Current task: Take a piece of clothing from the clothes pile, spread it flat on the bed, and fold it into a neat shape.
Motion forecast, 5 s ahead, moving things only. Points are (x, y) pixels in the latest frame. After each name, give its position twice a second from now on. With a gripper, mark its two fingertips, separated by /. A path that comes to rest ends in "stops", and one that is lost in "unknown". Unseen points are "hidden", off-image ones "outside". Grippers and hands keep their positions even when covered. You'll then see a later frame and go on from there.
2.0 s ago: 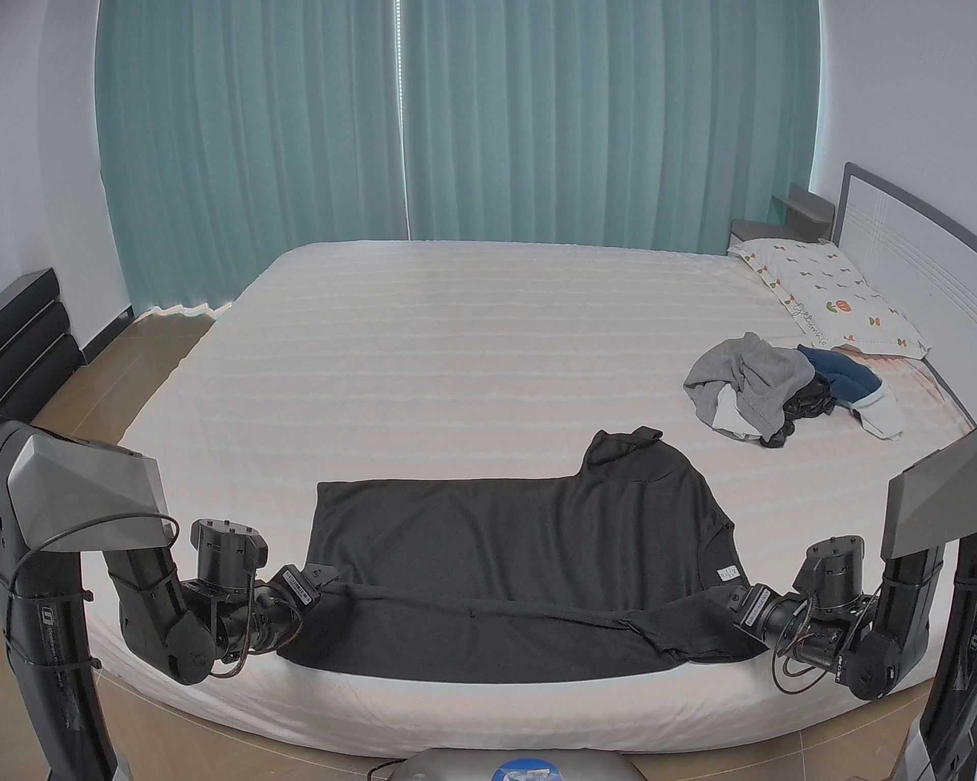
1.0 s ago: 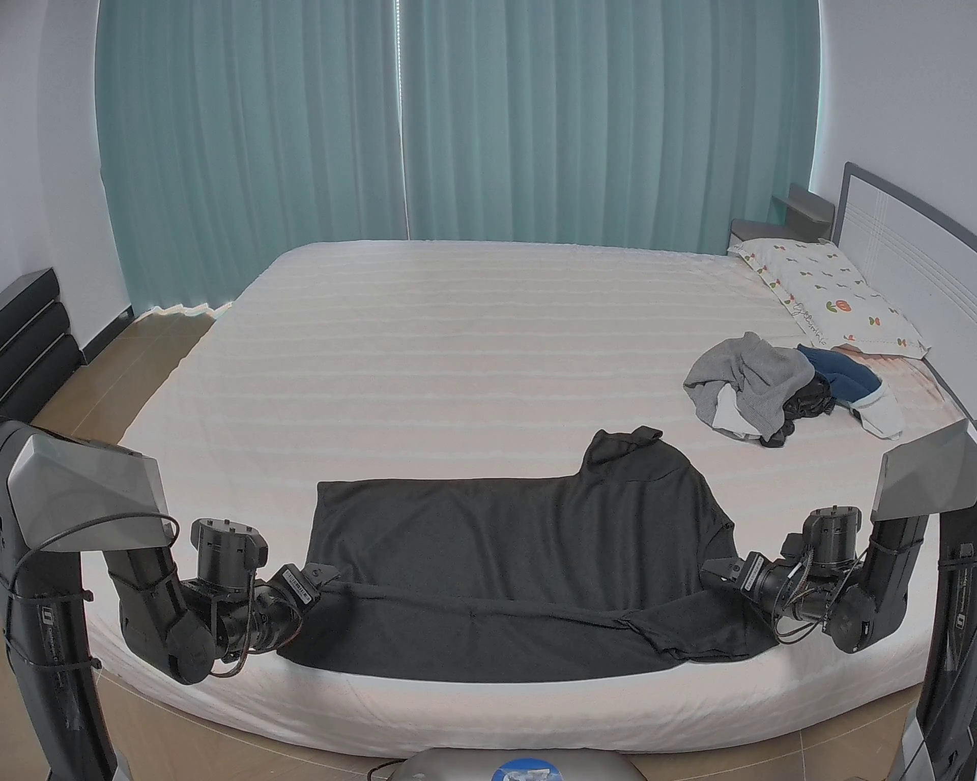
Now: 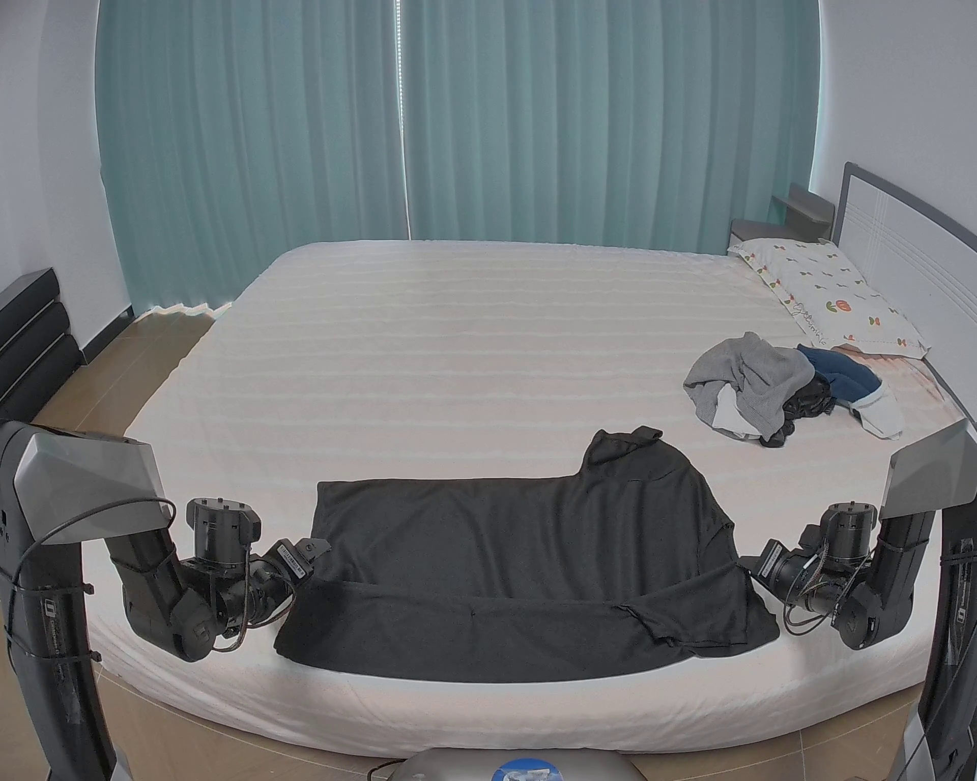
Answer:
black t-shirt: (537, 569) (537, 569) (537, 567) (537, 567) (537, 567) (537, 573) (537, 580) (537, 583) (521, 586) stops
robot's left gripper: (282, 588)/(327, 547) (297, 583)/(324, 564) (293, 581)/(295, 579) (293, 590)/(296, 589) (280, 606)/(322, 578) (270, 596)/(316, 556) (272, 591)/(317, 550) (274, 592)/(319, 550) (272, 561)/(315, 517) (275, 504)/(315, 461) (289, 498)/(331, 467)
robot's right gripper: (744, 554)/(745, 555) (741, 555)/(743, 557) (745, 547)/(746, 548) (743, 542)/(745, 543) (726, 529)/(757, 557) (736, 516)/(762, 555) (737, 516)/(761, 556) (736, 517)/(761, 557) (735, 515)/(755, 560) (735, 516)/(754, 562) (730, 522)/(750, 567)

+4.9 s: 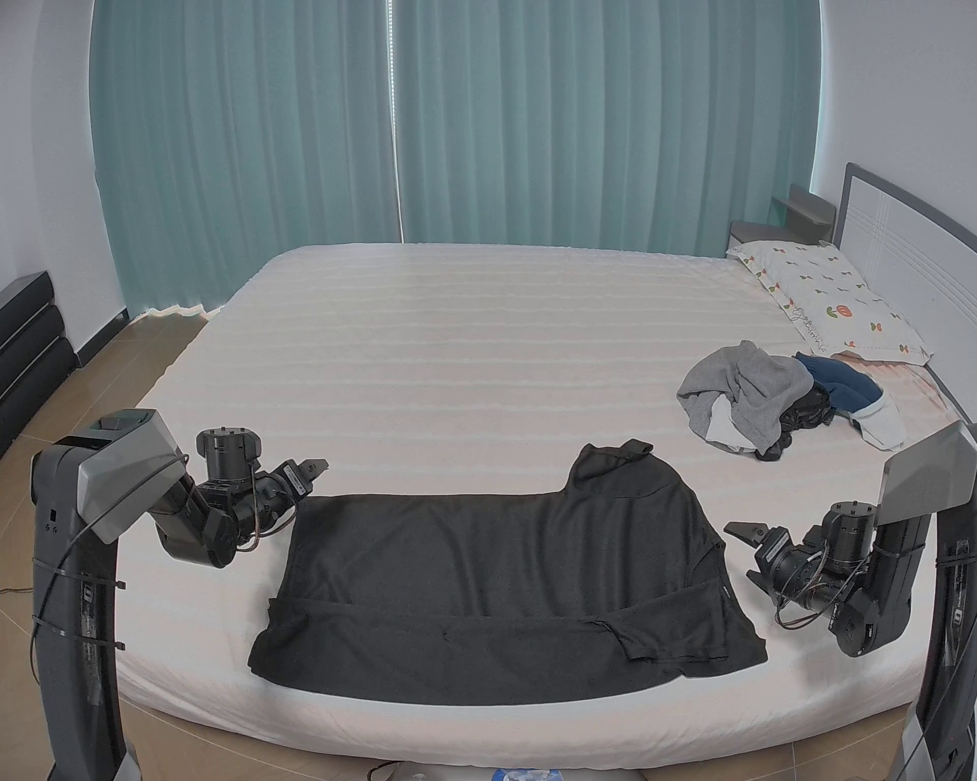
robot's left gripper: (285, 498)/(327, 467) (295, 504)/(338, 474) (308, 492)/(311, 490) (303, 498)/(306, 496) (300, 504)/(303, 501) (299, 504)/(302, 502) (297, 502)/(300, 500) (297, 499)/(299, 497) (281, 482)/(284, 480) (276, 476)/(278, 473) (276, 474)/(278, 472)
robot's right gripper: (730, 522)/(751, 567) (728, 523)/(749, 567) (726, 521)/(750, 562) (702, 480)/(735, 512) (662, 449)/(703, 473) (651, 445)/(693, 467) (660, 460)/(676, 468) (676, 459)/(678, 460) (686, 443)/(689, 444) (693, 431)/(695, 432) (697, 439)/(699, 440)

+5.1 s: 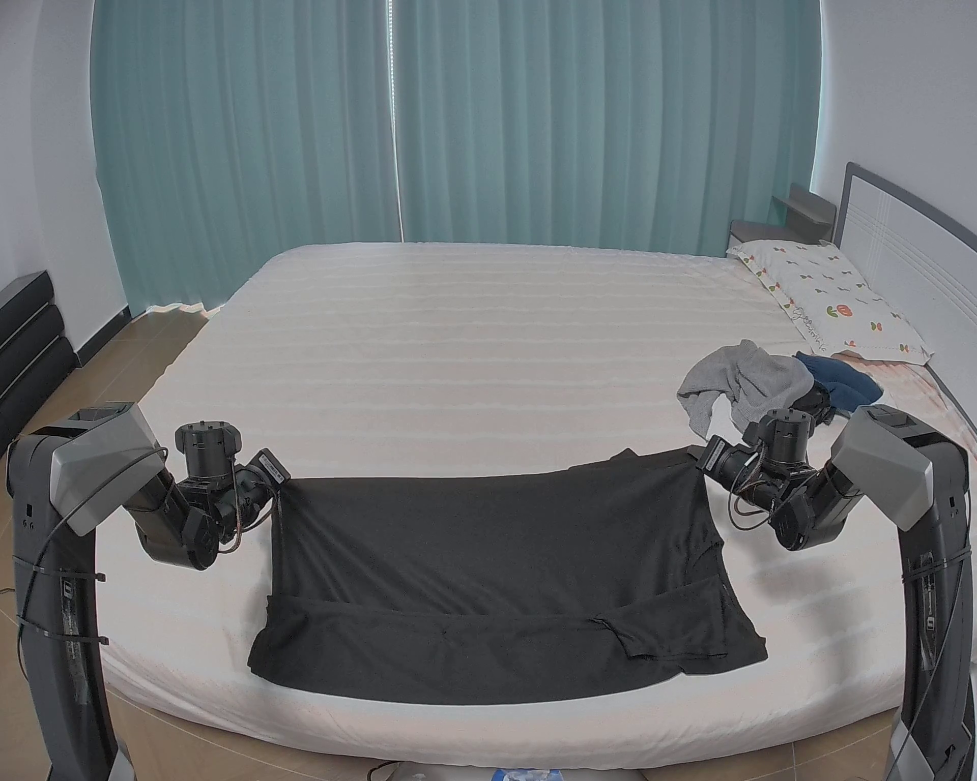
black t-shirt: (514, 580) (514, 586) (514, 597) (513, 608) stops
robot's left gripper: (276, 474)/(279, 472) (276, 483)/(278, 481) (270, 502)/(274, 501) (269, 564)/(273, 563) (268, 591)/(272, 591) (243, 601)/(300, 595) (242, 565)/(290, 539) (265, 553)/(307, 516) (277, 557)/(315, 528) (286, 548)/(288, 546) (286, 548)/(288, 545)
robot's right gripper: (697, 444)/(699, 445) (701, 452)/(703, 453) (709, 482)/(711, 484) (716, 543)/(719, 543) (715, 563)/(718, 563) (701, 551)/(736, 557) (708, 523)/(740, 545) (702, 515)/(731, 545) (702, 513)/(731, 543) stops

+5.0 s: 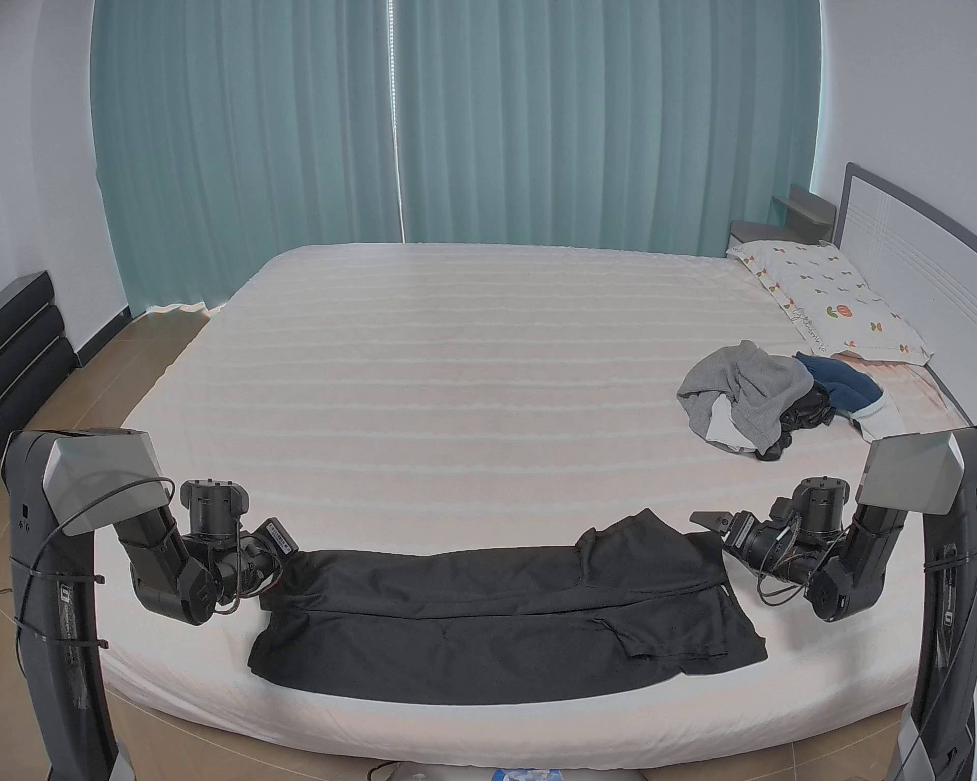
black t-shirt: (513, 615) (513, 615) (513, 613) (513, 613) (513, 603) (513, 592) (513, 581) stops
robot's left gripper: (286, 548)/(288, 545) (286, 547)/(288, 545) (280, 543)/(282, 540) (275, 544)/(281, 537) (251, 566)/(291, 523) (244, 600)/(284, 557) (255, 605)/(297, 563) (269, 588)/(316, 552) (274, 575)/(276, 573) (266, 582)/(273, 577) (264, 596)/(307, 562)
robot's right gripper: (696, 510)/(727, 540) (692, 509)/(722, 539) (719, 515)/(720, 517) (720, 513)/(730, 523) (722, 504)/(753, 537) (713, 547)/(745, 583) (703, 559)/(736, 596) stops

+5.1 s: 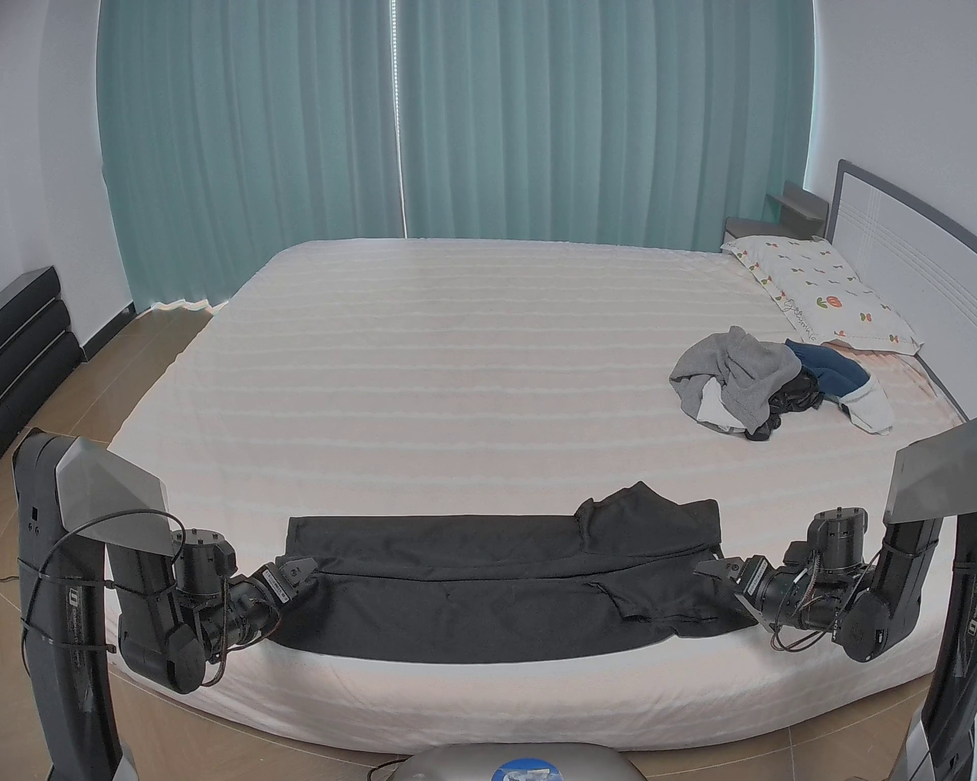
robot's left gripper: (271, 598)/(314, 565) (284, 588)/(293, 582) (268, 591)/(271, 589) (257, 603)/(286, 585) (250, 608)/(294, 577) (249, 609)/(293, 577) (250, 609)/(294, 577) (248, 605)/(290, 572) (250, 576)/(287, 536) (265, 566)/(304, 526) (282, 554)/(305, 532)
robot's right gripper: (700, 562)/(733, 598) (699, 563)/(732, 599) (698, 566)/(732, 602) (710, 562)/(744, 598) (699, 541)/(735, 572) (699, 548)/(723, 564) (724, 561)/(726, 563) (713, 553)/(740, 569) (717, 523)/(747, 556) stops

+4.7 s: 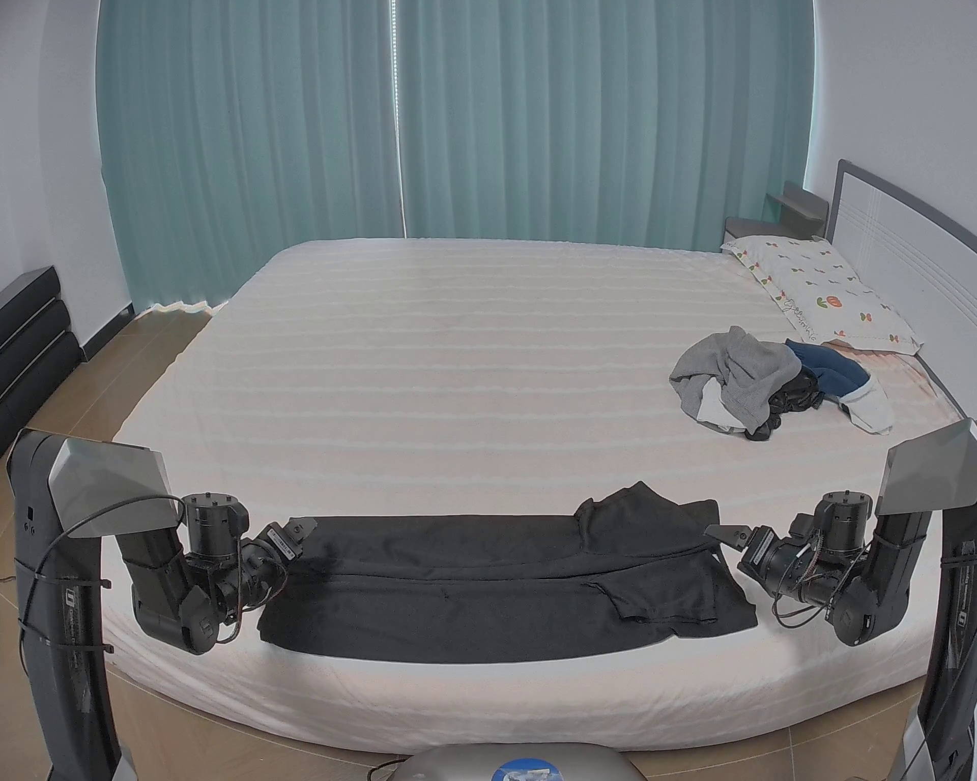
robot's left gripper: (273, 563)/(313, 524) (287, 542)/(290, 540) (280, 524)/(283, 522) (280, 523)/(282, 520) (277, 521)/(279, 519) (275, 512)/(278, 509) (261, 482)/(263, 479) (262, 523)/(264, 521) (254, 552)/(281, 528) (241, 557)/(274, 512) (243, 561)/(274, 515)
robot's right gripper: (710, 525)/(740, 559) (708, 516)/(741, 551) (685, 515)/(720, 557) (676, 497)/(711, 541) (676, 494)/(711, 537) (698, 493)/(700, 496) (709, 461)/(710, 463) (710, 530)/(713, 532) (696, 530)/(721, 551) (691, 499)/(727, 530) (656, 500)/(696, 522)

